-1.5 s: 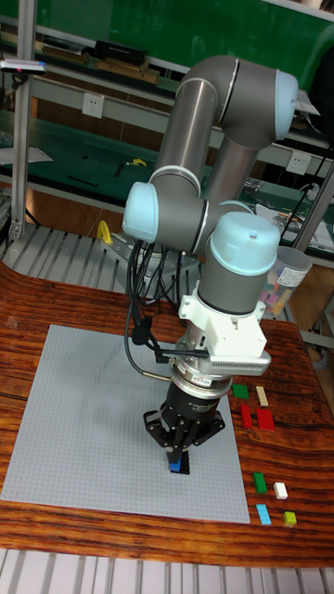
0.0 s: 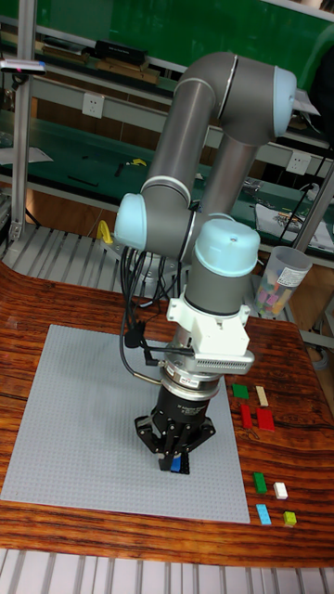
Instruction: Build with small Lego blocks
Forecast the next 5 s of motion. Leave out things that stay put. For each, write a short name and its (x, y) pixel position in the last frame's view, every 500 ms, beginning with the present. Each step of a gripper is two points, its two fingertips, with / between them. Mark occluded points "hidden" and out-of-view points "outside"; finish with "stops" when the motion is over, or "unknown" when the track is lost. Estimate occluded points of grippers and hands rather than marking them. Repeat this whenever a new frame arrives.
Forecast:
black two-finger gripper: (163, 469)/(168, 469) (164, 470)/(169, 471) (166, 472)/(171, 472) (167, 468)/(172, 468) (168, 461)/(173, 462) (169, 456)/(174, 457) (171, 454)/(176, 455) (173, 452)/(177, 452) (172, 449)/(177, 450) (171, 450)/(176, 450) (172, 454)/(177, 454)

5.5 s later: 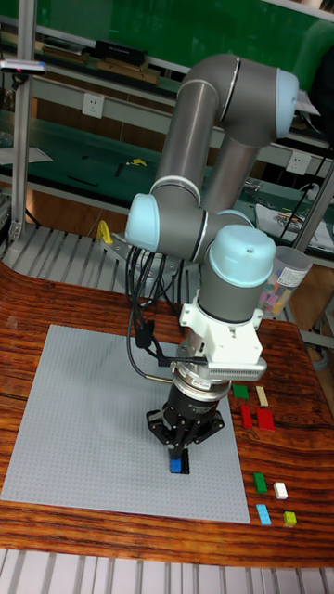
black two-finger gripper: (173, 458)/(177, 458) (173, 453)/(177, 453) (172, 448)/(177, 448) (172, 444)/(177, 444) (172, 445)/(176, 445) (174, 450)/(179, 451) (176, 454)/(180, 455) (176, 456)/(181, 457) (177, 459)/(181, 460) (174, 455)/(179, 456) (170, 447)/(175, 448)

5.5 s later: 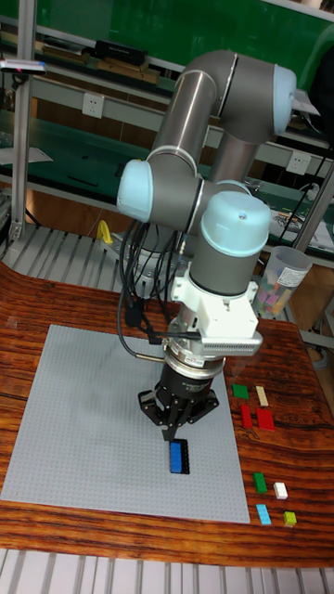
black two-finger gripper: (166, 439)/(171, 440) (180, 438)/(185, 439) (195, 438)/(199, 438) (211, 433)/(215, 434) (225, 423)/(229, 423) (234, 414)/(238, 415) (237, 408)/(244, 409) (232, 407)/(256, 407) (231, 404)/(266, 404) (233, 400)/(269, 401) (234, 396)/(264, 398)

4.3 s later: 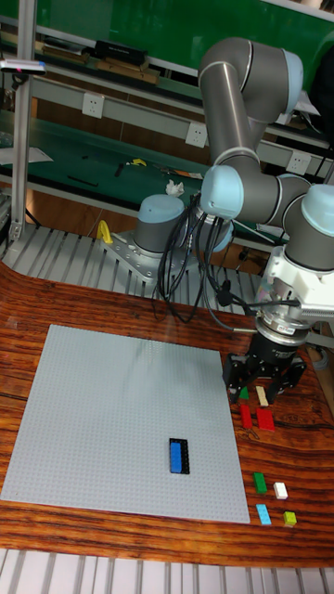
black two-finger gripper: (233, 401)/(270, 402) (234, 398)/(266, 399) (235, 394)/(261, 397) (234, 393)/(260, 396) (234, 393)/(260, 396) (235, 399)/(261, 403) (237, 405)/(263, 409) (237, 406)/(262, 410) (236, 408)/(260, 412) (236, 410)/(259, 413) (236, 411)/(258, 415)

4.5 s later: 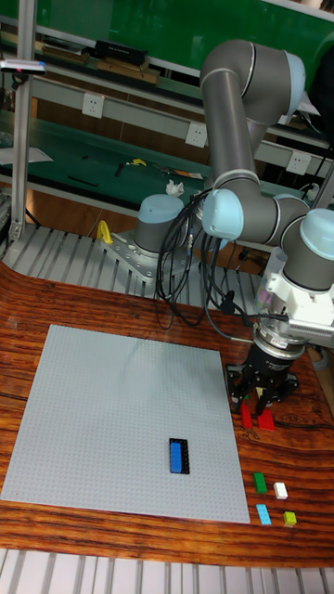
narrow red Lego brick: (246, 417) (246, 417) (246, 417) (246, 417) (249, 412) (252, 407) (248, 409) (245, 412) (238, 419) (229, 426) (220, 433)
black two-finger gripper: (236, 410)/(259, 413) (236, 411)/(258, 415) (237, 413)/(258, 416) (237, 414)/(257, 418) (241, 410)/(258, 413) (245, 407)/(258, 409) (241, 410)/(255, 412) (238, 413)/(252, 415) (230, 419)/(244, 421) (221, 427)/(235, 429) (213, 434)/(227, 436)

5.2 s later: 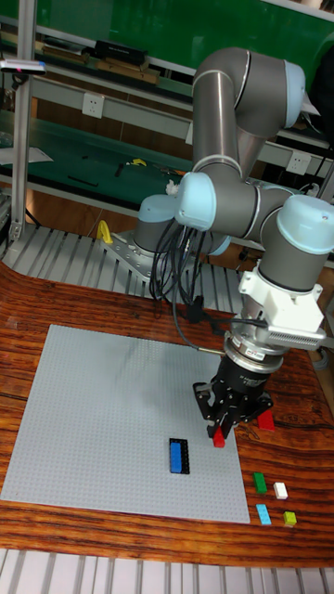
narrow red Lego brick: (218, 435) (212, 435) (206, 434) (200, 433) (193, 433) (189, 436) (184, 439) (181, 443) (179, 450) stops
black two-finger gripper: (211, 436)/(225, 437) (205, 436)/(219, 437) (199, 435)/(212, 437) (192, 434)/(206, 436) (186, 434)/(199, 436) (181, 437)/(195, 440) (177, 441)/(191, 443) (174, 444)/(188, 446) (172, 451)/(186, 453) stops

